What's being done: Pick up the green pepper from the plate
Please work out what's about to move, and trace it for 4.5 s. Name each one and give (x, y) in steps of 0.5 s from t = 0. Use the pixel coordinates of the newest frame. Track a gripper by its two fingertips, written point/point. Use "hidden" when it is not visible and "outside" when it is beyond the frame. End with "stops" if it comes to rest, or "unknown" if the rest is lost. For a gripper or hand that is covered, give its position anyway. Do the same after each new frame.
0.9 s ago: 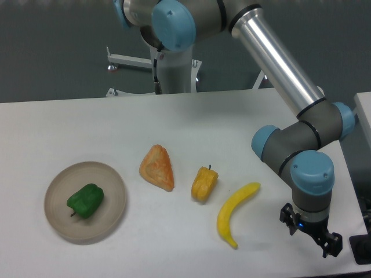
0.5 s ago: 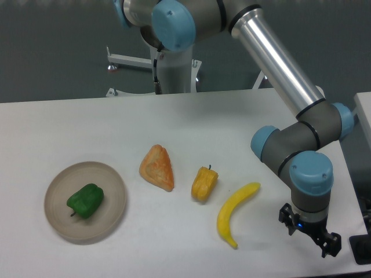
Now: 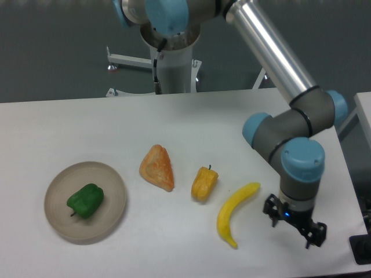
green pepper: (86, 200) (86, 200) (86, 200) (86, 200) (86, 200) (86, 200) (83, 200) (79, 198) (101, 200) (163, 199)
gripper: (310, 247)/(278, 226) (241, 220)/(209, 205) (175, 202)/(143, 189) (123, 199)/(93, 186) (99, 201)/(71, 186) (98, 202)/(72, 186) (96, 202)/(71, 186) (89, 198)/(75, 189) (89, 197)/(77, 189) (176, 199)/(164, 191)

